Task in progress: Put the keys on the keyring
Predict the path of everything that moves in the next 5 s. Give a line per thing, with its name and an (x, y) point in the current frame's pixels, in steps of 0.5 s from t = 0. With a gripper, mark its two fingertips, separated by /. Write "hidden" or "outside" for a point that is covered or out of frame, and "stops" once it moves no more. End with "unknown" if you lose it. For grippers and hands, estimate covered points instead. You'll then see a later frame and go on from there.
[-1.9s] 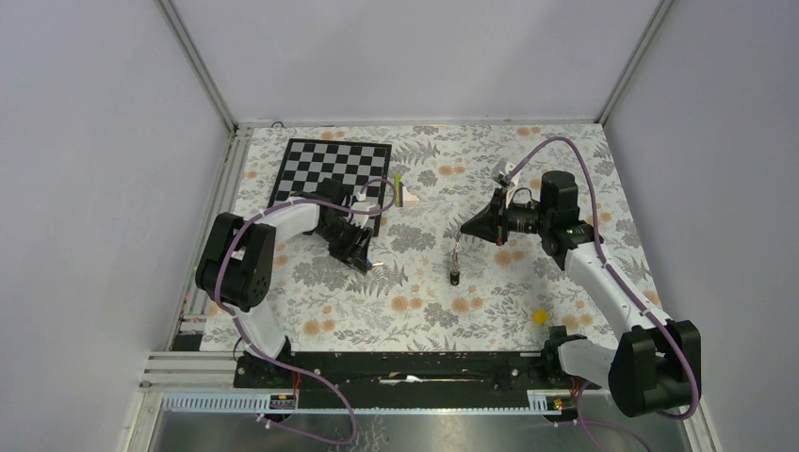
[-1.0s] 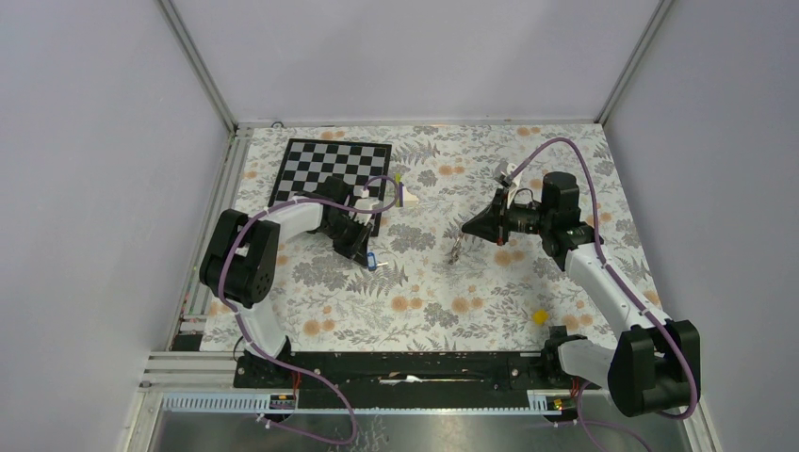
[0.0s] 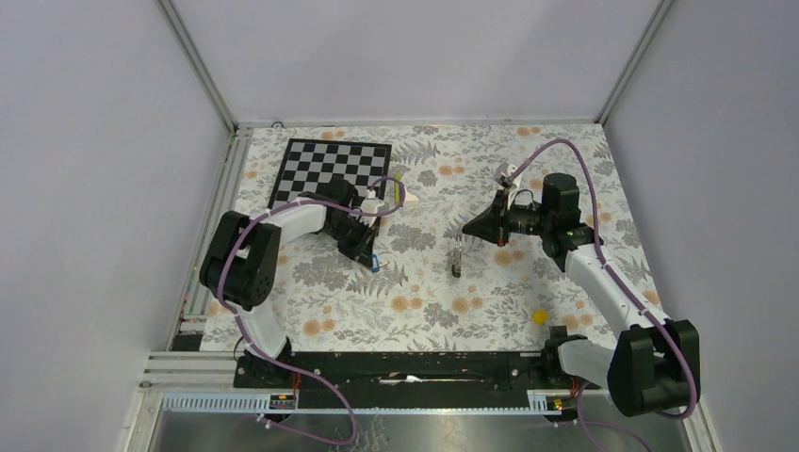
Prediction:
key with blue tag: (376, 263) (378, 265) (378, 266) (379, 266) (381, 267) (381, 267) (382, 266) (382, 266) (383, 264) (386, 260) (394, 249)
robot's left gripper: (370, 265)/(373, 267) (374, 268)/(376, 269) (375, 269)/(376, 270) (375, 270)/(376, 270) (375, 271)/(377, 273) (374, 272)/(376, 274) (375, 270)/(378, 272) (376, 269)/(379, 272) (377, 270)/(378, 271) (378, 270)/(378, 270) (384, 253)/(384, 253)

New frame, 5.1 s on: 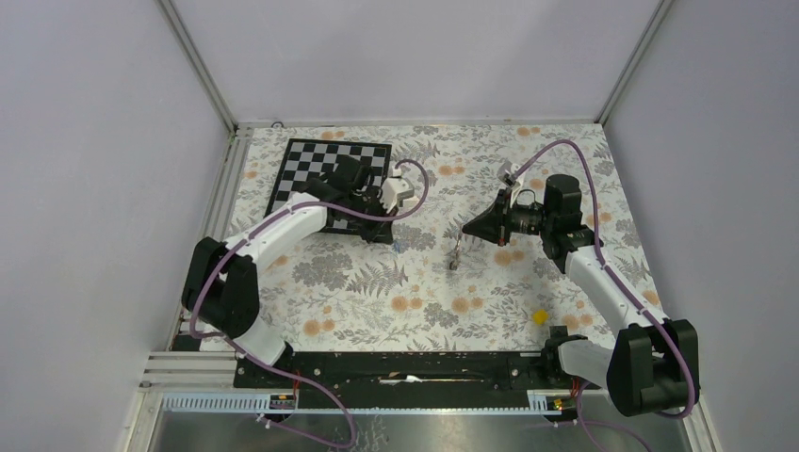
metal keyring with keys: (457, 250) (448, 248) (442, 247) (441, 249) (440, 251) (439, 252) stops
key with blue tag: (396, 246) (419, 229) (431, 228) hidden hidden hidden hidden hidden hidden hidden hidden
robot's left gripper: (393, 242)/(393, 242) (428, 223)/(428, 224) (434, 227)/(434, 227) (433, 222)/(433, 223) (434, 225)/(434, 225) (434, 226)/(434, 226) (434, 228)/(435, 228) (435, 226)/(435, 227) (434, 227)/(434, 227) (435, 229)/(435, 229) (433, 234)/(433, 235)
robot's right gripper: (463, 228)/(463, 228) (449, 224)/(449, 224) (446, 218)/(446, 218) (445, 224)/(445, 224) stops

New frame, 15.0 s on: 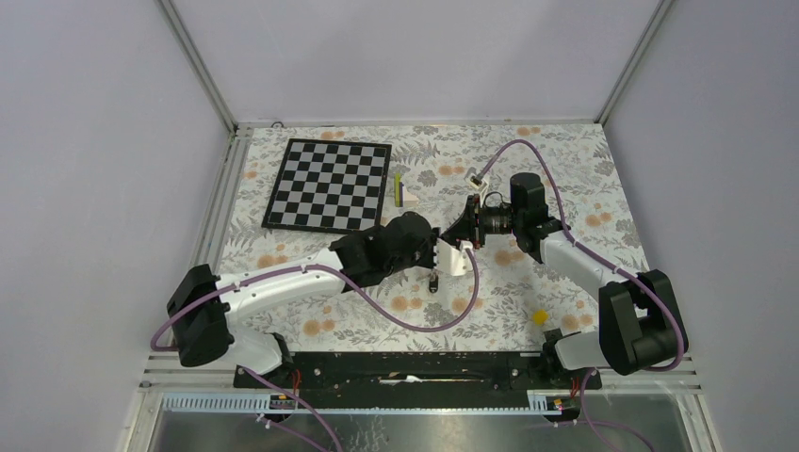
metal keyring with keys: (436, 267) (439, 249) (437, 251) (433, 257) (432, 253) (435, 246) (451, 233) (453, 219) (444, 233) (432, 262) (438, 266)
key with blue tag: hidden hidden hidden hidden hidden hidden hidden (444, 235) (436, 255) (425, 281) (423, 284)
robot's left gripper: (430, 234)/(430, 234) (420, 227)/(420, 227) (426, 233)/(426, 233) (432, 238)/(432, 238) (429, 227)/(429, 227) (414, 222)/(414, 223) (409, 215)/(415, 241) (393, 196)/(408, 233) (357, 156)/(387, 184) (347, 149)/(380, 173) (349, 156)/(381, 180)
robot's right gripper: (438, 240)/(438, 239) (437, 245)/(441, 233) (439, 248)/(445, 228) (441, 251)/(445, 235) (441, 242)/(441, 242) (454, 223)/(454, 223) (463, 211)/(463, 211) (464, 202)/(464, 202) (463, 213)/(463, 213) (443, 256)/(443, 256) (452, 250)/(452, 250)

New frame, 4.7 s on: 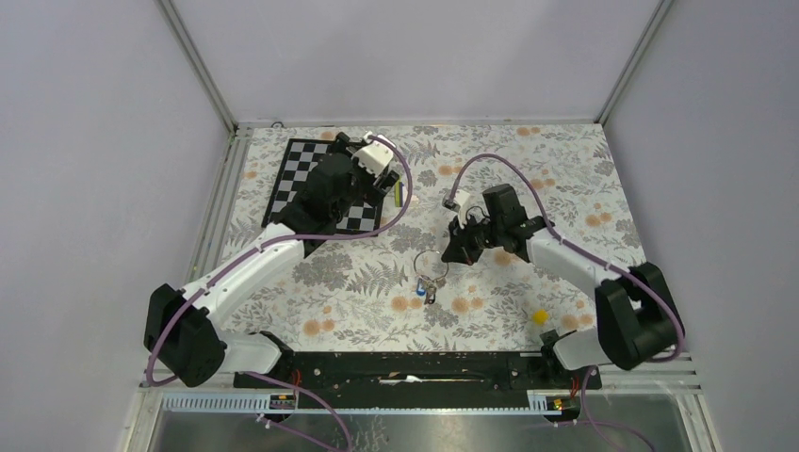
metal keyring with keys: (431, 271) (444, 262) (444, 236) (442, 241) (438, 256) (433, 272) (438, 262) (442, 251) (442, 242) stops
key with blue tag: (421, 288) (424, 280) (430, 266) (428, 269) (422, 279) (417, 289) (422, 279) (426, 269) (427, 263) stops
robot's left gripper: (348, 152)/(381, 176) (350, 156)/(382, 180) (352, 158)/(383, 182) (353, 161)/(384, 186) (350, 158)/(381, 182) (350, 158)/(381, 182) (350, 161)/(380, 186) (350, 161)/(380, 185) (349, 163)/(379, 188) (346, 168)/(377, 192) (320, 167)/(355, 186)
robot's right gripper: (443, 257)/(443, 257) (456, 243)/(456, 243) (459, 222)/(459, 222) (450, 233)/(450, 233) (444, 266)/(444, 266) (446, 257)/(446, 257) (451, 243)/(451, 243) (452, 231)/(452, 231) (454, 225)/(458, 224) (459, 214)/(478, 209) (485, 195)/(514, 185)

